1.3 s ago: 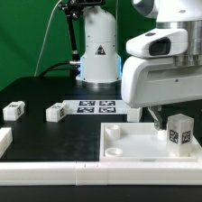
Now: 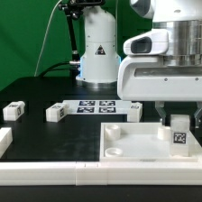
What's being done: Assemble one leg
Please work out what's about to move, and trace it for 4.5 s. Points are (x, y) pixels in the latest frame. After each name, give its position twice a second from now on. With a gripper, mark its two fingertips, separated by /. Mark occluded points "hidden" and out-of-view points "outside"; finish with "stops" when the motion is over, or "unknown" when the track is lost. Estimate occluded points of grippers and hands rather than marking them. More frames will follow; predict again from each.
white table leg with tags: (180, 136) (179, 136) (180, 136) (181, 136) (181, 136) (181, 136) (181, 137) (176, 137) (169, 137) (167, 137)
white square tabletop: (148, 144) (148, 144) (148, 144) (148, 144) (148, 144) (148, 144) (148, 144) (144, 143) (138, 142) (137, 142)
gripper: (171, 126)/(189, 126) (171, 124)/(187, 127) (164, 123)/(193, 130) (162, 125)/outside (165, 130)/(199, 124) (169, 130)/(193, 124) (173, 128)/(189, 126) (171, 127)/(189, 128) (159, 126)/(176, 130) (151, 124)/(185, 132)

